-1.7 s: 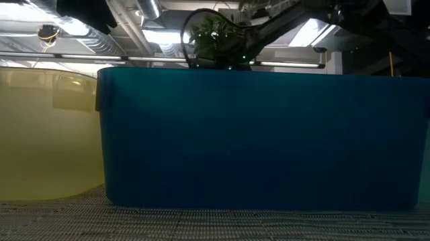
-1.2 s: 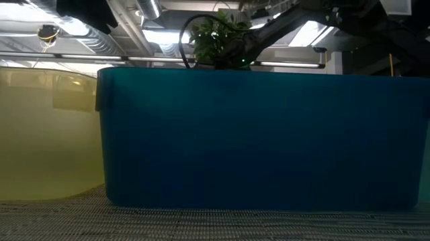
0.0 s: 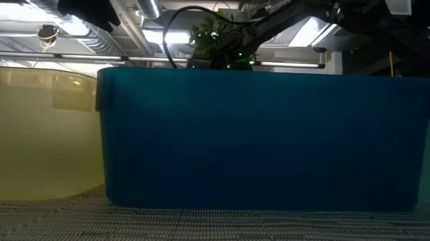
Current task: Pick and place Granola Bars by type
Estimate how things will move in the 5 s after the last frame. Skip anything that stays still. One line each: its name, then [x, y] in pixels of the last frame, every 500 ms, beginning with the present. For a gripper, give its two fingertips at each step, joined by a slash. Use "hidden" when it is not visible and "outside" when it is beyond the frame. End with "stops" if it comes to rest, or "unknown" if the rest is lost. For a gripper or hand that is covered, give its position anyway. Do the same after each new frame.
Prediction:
blue and red granola bar: hidden hidden hidden [234, 5] hidden hidden hidden [215, 40] hidden hidden hidden
robot's right gripper: [216, 147]/[215, 146] [208, 121]/[208, 121] [211, 72]/[211, 73] outside outside outside outside [213, 64]/[212, 65] [210, 101]/[209, 102] [225, 101]/[219, 105] [222, 27]/[221, 33]

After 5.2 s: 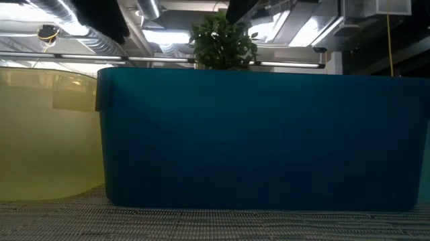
brown granola bar: hidden hidden hidden hidden hidden hidden hidden [183, 25] hidden hidden [99, 15]
robot's left gripper: [124, 42]/[128, 35] [159, 62]/[161, 56] [176, 101]/[180, 95] [184, 140]/[195, 133] [182, 153]/[194, 149] [187, 151]/[191, 150] [205, 92]/[207, 90] [196, 26]/[197, 24] outside outside outside
robot's right gripper: [225, 17]/[228, 21] outside [272, 5]/[275, 9] [275, 5]/[275, 9] [276, 12]/[275, 16] [276, 13]/[275, 17] [276, 12]/[274, 16] [274, 11]/[272, 13] [272, 9]/[271, 13] [272, 11]/[272, 14] [271, 12]/[270, 16]

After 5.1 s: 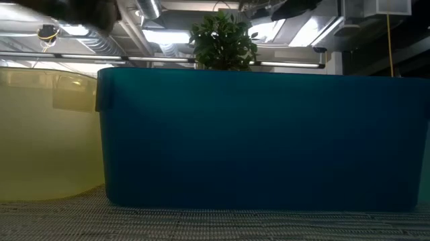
robot's left gripper: [94, 19]/[91, 13] [46, 95]/[36, 91] [54, 110]/[43, 107] [71, 112]/[41, 102] [100, 89]/[79, 84] [140, 72]/[136, 67] [184, 44]/[185, 35] [204, 32]/[207, 24] [210, 94]/[213, 90] [209, 140]/[213, 135] [212, 153]/[216, 150]
robot's right gripper: [270, 12]/[269, 16] [269, 12]/[268, 16] [269, 12]/[268, 15] [269, 12]/[268, 15] [269, 12]/[268, 15] [272, 15]/[270, 19] [276, 20]/[274, 24] [276, 20]/[275, 25] [279, 23]/[277, 28] stops

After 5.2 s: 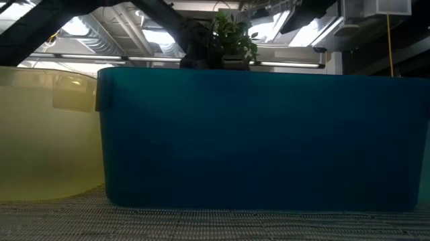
dark blue granola bar: hidden [219, 54] [236, 33] [252, 11] [243, 5] [244, 5] [249, 4] hidden hidden hidden hidden
robot's left gripper: [211, 151]/[212, 150] [225, 75]/[226, 75] outside outside outside outside outside outside outside outside outside
robot's right gripper: [281, 24]/[278, 28] [279, 23]/[277, 28] outside/[252, 10] outside outside outside outside outside outside outside [390, 77]/[387, 82]

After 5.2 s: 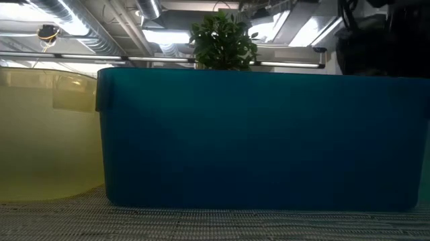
robot's left gripper: outside outside outside outside outside [104, 8]/[104, 8] [115, 51]/[115, 51] [116, 57]/[116, 57] stops
robot's right gripper: [406, 107]/[404, 112] [394, 98]/[393, 112] [293, 45]/[293, 53] [305, 5]/[305, 5] outside [327, 4]/[327, 5] [334, 36]/[334, 36] [329, 61]/[329, 61] [329, 61]/[329, 62] [337, 56]/[336, 57] [337, 56]/[336, 57]

